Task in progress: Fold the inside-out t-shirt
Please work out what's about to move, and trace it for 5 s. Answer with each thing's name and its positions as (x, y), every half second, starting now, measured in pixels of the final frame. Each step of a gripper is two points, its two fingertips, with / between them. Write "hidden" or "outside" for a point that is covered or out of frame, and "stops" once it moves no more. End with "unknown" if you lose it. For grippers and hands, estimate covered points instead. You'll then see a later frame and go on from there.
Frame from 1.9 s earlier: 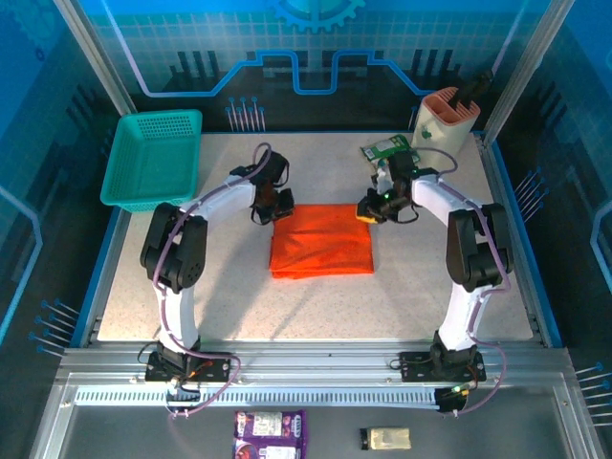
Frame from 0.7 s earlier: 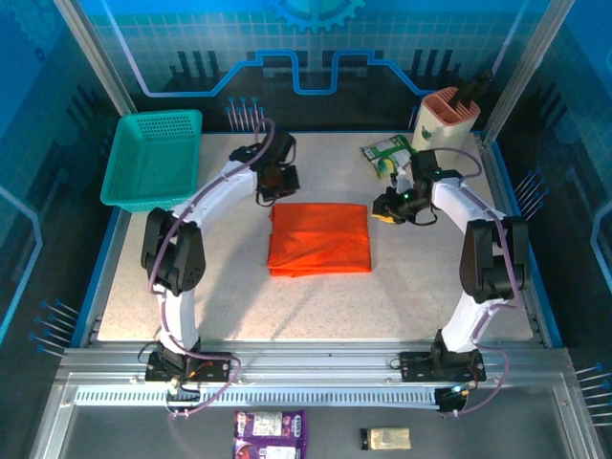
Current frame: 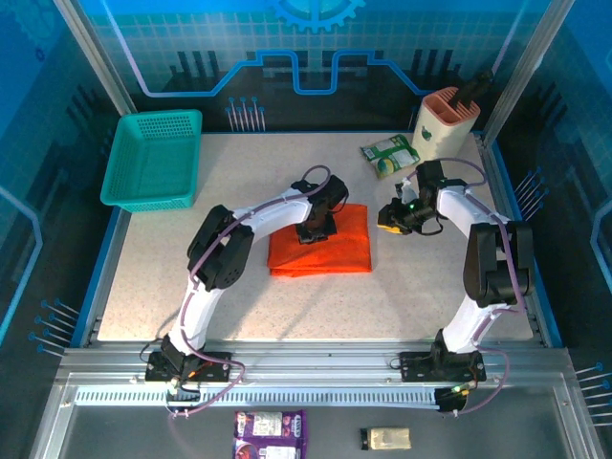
orange t-shirt: (319, 239) (319, 239) (319, 239) (322, 239) (336, 240) (333, 240) (327, 241) (317, 240) stops
robot's left gripper: (317, 240)/(317, 240) (316, 242)/(316, 242) (316, 242)/(316, 242) (312, 236)/(317, 235) (275, 242)/(275, 242) (290, 245)/(290, 245) (291, 246)/(292, 246) (292, 247)/(292, 247) (292, 247)/(292, 247) (288, 247)/(288, 246) (271, 240)/(272, 239)
robot's right gripper: (378, 225)/(385, 228) (366, 236)/(374, 239) (362, 238)/(368, 240) (367, 238)/(368, 238) (381, 239)/(382, 239) (388, 234)/(389, 234) (363, 228)/(364, 228) (307, 230)/(308, 230) (294, 237)/(295, 237) (288, 230)/(293, 235) (292, 212)/(299, 217)

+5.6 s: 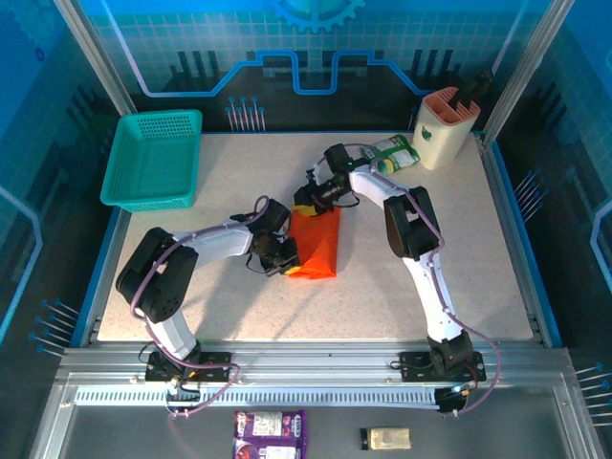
orange t-shirt: (314, 240) (320, 250) stops
robot's left gripper: (297, 269)/(297, 268) (280, 248)/(281, 248) (282, 231)/(284, 231) (297, 263)/(299, 263) (305, 243)/(306, 243) (293, 261)/(293, 261) (303, 221)/(303, 221) (287, 230)/(287, 230) (285, 211)/(286, 211) (308, 233)/(308, 233) (326, 231)/(327, 231)
robot's right gripper: (293, 209)/(299, 214) (330, 232)/(337, 238) (331, 228)/(339, 233) (342, 233)/(351, 237) (327, 234)/(336, 237) (340, 274)/(349, 277) (336, 232)/(345, 235) (345, 234)/(353, 238) (352, 229)/(364, 232) (352, 249)/(364, 253) (353, 251)/(365, 254)

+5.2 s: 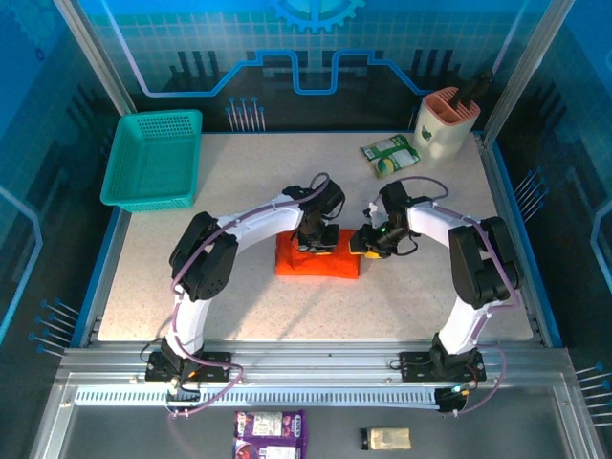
orange t-shirt: (318, 252) (318, 252) (317, 252) (317, 251) (317, 252) (317, 252) (323, 251) (334, 250) (401, 232) (440, 228) (396, 255)
robot's left gripper: (326, 252)/(326, 252) (324, 256)/(324, 256) (324, 257)/(324, 257) (323, 257)/(323, 257) (323, 257)/(323, 257) (323, 257)/(323, 257) (310, 239)/(312, 239) (296, 241)/(297, 241) (286, 222)/(287, 222) (273, 244)/(274, 244) (255, 252)/(256, 251)
robot's right gripper: (352, 252)/(364, 255) (351, 255)/(362, 258) (350, 255)/(356, 257) (351, 250)/(352, 250) (349, 255)/(359, 260) (348, 256)/(354, 260) (359, 253)/(360, 254) (370, 248)/(371, 249) (414, 219)/(415, 219) (441, 212)/(442, 212) (364, 263)/(365, 263)

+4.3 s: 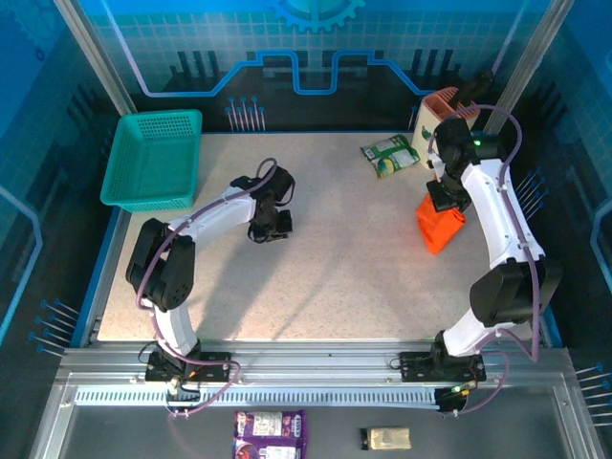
orange t-shirt: (441, 221) (417, 245) (354, 267) (336, 270) (331, 268) (326, 266) (322, 267) stops
robot's left gripper: (279, 238)/(281, 238) (262, 248)/(263, 248) (253, 249)/(255, 248) (303, 256)/(306, 255) (302, 261)/(303, 261) (299, 256)/(302, 256) (287, 278)/(289, 278) (285, 267)/(288, 267) (290, 268)/(292, 267) (315, 263)/(317, 263) (316, 270)/(316, 270)
robot's right gripper: (448, 205)/(449, 205) (401, 238)/(401, 238) (299, 282)/(311, 277) (342, 253)/(356, 253) (348, 257)/(360, 261) (327, 232)/(338, 233) (319, 247)/(323, 247) (319, 233)/(327, 233) (312, 252)/(318, 253) (319, 241)/(327, 241) (341, 260)/(347, 262)

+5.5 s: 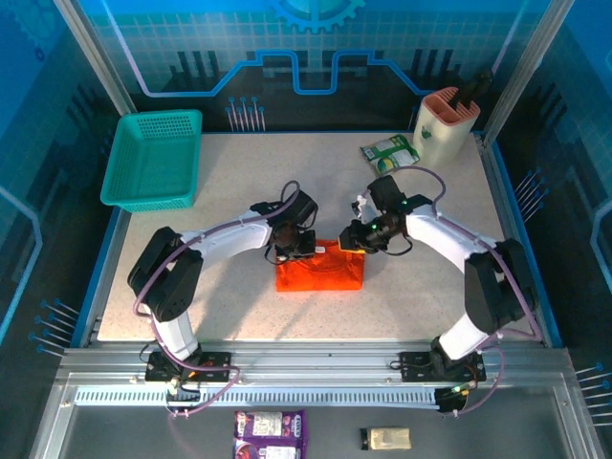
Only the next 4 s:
orange t-shirt: (319, 265) (319, 265) (319, 265) (358, 247) (396, 229) (429, 222) (456, 217) stops
robot's left gripper: (307, 256)/(307, 256) (271, 259)/(277, 257) (273, 265)/(279, 263) (265, 260)/(271, 257) (236, 250)/(242, 248) (211, 248)/(219, 244) (182, 252)/(212, 238) (172, 239)/(204, 227) (197, 222)/(228, 220)
robot's right gripper: (341, 248)/(349, 250) (348, 280)/(366, 281) (348, 273)/(361, 278) (361, 257)/(362, 257) (427, 227)/(428, 227) (485, 224)/(486, 224) (484, 212)/(507, 217) (410, 231)/(443, 229) (400, 217)/(432, 215)

